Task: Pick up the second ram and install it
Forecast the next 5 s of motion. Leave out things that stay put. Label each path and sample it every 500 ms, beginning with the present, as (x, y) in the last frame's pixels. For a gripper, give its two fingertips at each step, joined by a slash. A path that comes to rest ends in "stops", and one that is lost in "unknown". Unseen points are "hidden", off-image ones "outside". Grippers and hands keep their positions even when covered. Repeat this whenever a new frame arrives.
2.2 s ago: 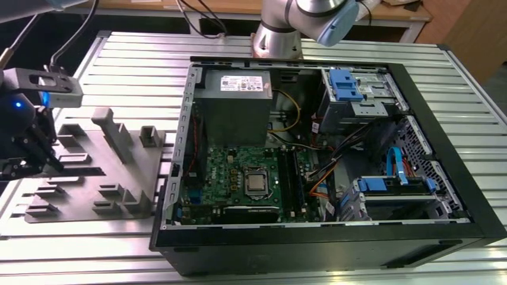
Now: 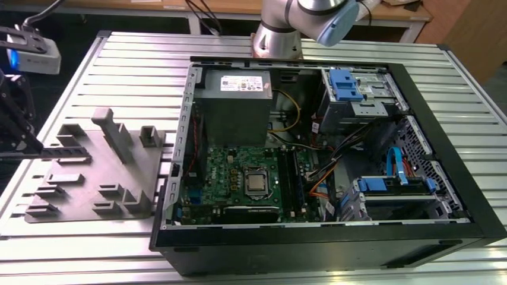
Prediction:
dark blue RAM stick: (43, 154) (38, 147) (33, 141) (29, 135) (26, 130) (21, 124) (17, 120) (16, 119) (20, 119) (26, 119) (32, 120)
gripper: (35, 160)/(35, 160) (28, 155)/(28, 155) (22, 149)/(22, 149) (15, 142)/(15, 142) (11, 137)/(11, 137) (6, 132)/(6, 132) (2, 127)/(2, 127) (1, 127)/(1, 127) (3, 126)/(3, 126) (11, 126)/(11, 126) (18, 126)/(18, 126)

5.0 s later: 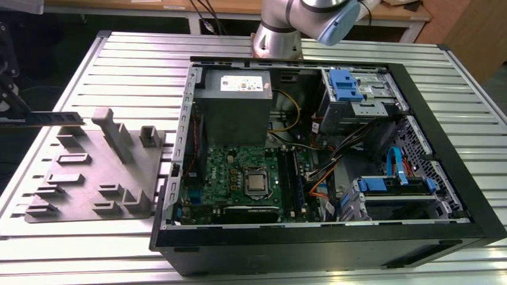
dark blue RAM stick: (32, 120) (40, 120) (46, 120) (51, 120) (55, 120) (63, 120) (69, 120) (76, 120) (84, 120) (93, 121) (101, 121)
gripper: (18, 126)/(18, 126) (27, 126)/(27, 126) (33, 126)/(33, 126) (38, 126)/(38, 126) (43, 126)/(43, 126) (51, 126)/(51, 126) (58, 126)/(58, 126) (67, 126)/(67, 126) (74, 126)/(74, 126) (83, 126)/(83, 126) (93, 127)/(93, 127)

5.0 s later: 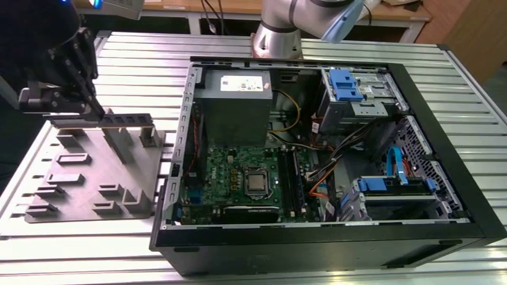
dark blue RAM stick: (101, 121) (109, 121) (119, 121) (129, 122) (138, 122) (147, 122) (158, 122) (169, 122) (179, 123) (191, 123) (203, 124)
gripper: (93, 127)/(93, 127) (100, 127)/(100, 127) (110, 127)/(110, 127) (121, 127)/(121, 127) (132, 127)/(132, 127) (141, 127)/(141, 127) (151, 127)/(151, 127) (162, 128)/(162, 128) (174, 128)/(174, 128) (186, 128)/(186, 128) (199, 128)/(199, 128)

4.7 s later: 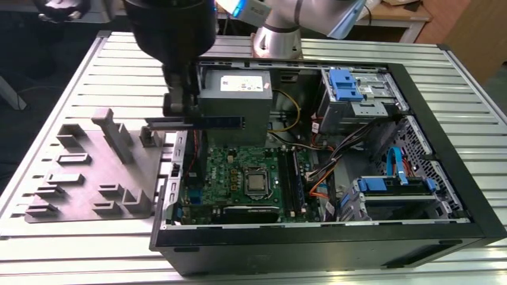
dark blue RAM stick: (196, 123) (208, 124) (218, 125) (227, 125) (236, 126) (246, 126) (257, 128) (268, 129) (275, 131) (275, 134) (275, 137)
gripper: (191, 128)/(191, 128) (203, 128)/(203, 128) (214, 128)/(214, 128) (223, 129)/(223, 129) (233, 129)/(233, 129) (245, 130)/(245, 130) (258, 130)/(258, 130) (271, 131)/(271, 131) (275, 134)/(275, 134) (276, 138)/(276, 138) (276, 141)/(276, 141)

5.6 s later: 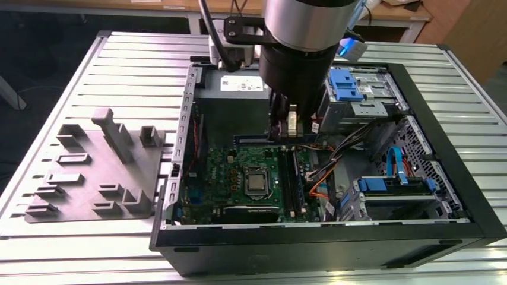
gripper: (275, 142)/(275, 142) (275, 145)/(275, 145) (273, 147)/(273, 147) (272, 150)/(272, 150) stops

